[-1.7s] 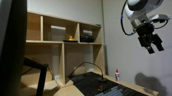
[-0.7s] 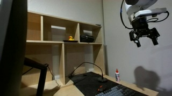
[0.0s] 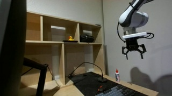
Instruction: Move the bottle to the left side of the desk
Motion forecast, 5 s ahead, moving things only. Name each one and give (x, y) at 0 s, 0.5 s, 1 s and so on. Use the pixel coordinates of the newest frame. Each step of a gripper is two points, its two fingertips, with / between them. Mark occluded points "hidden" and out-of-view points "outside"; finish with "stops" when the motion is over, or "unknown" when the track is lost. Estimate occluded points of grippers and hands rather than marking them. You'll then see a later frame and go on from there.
white glue bottle with red cap: (117, 76) (117, 76) (117, 76) (117, 76) (117, 76) (117, 76) (117, 76) (117, 76) (117, 75) (116, 70) (115, 65)
gripper: (142, 59)/(128, 60) (139, 60)/(126, 60) (129, 63)/(120, 61) (127, 64)/(119, 62) (120, 67)/(115, 63) (119, 68)/(115, 64) (119, 72)/(116, 69) (118, 73)/(116, 70) (117, 75)/(116, 73) (117, 72)/(116, 71) (117, 59)/(114, 58)

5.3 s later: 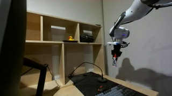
white glue bottle with red cap: (115, 61) (104, 59) (96, 61) (88, 63) (87, 65) (85, 77) (82, 75) (81, 75) (80, 77) (79, 85) (81, 93)
gripper: (116, 60)/(114, 59) (106, 57)/(103, 56) (105, 57)/(101, 56) (92, 62)/(87, 60) (90, 63)/(85, 61) (88, 75)/(82, 74) (84, 73)/(79, 71) (85, 73)/(80, 72) (82, 72)/(77, 71) (80, 85)/(74, 84) (83, 89)/(78, 89)

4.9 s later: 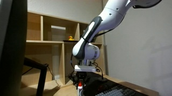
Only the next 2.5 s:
white glue bottle with red cap: (80, 93) (83, 92) (79, 94) (78, 94) (78, 95) (77, 95)
gripper: (83, 89)/(77, 89) (85, 87)/(80, 88) (81, 89)/(76, 90) (81, 90)/(75, 90) (82, 89)/(73, 89) (84, 89)/(72, 88)

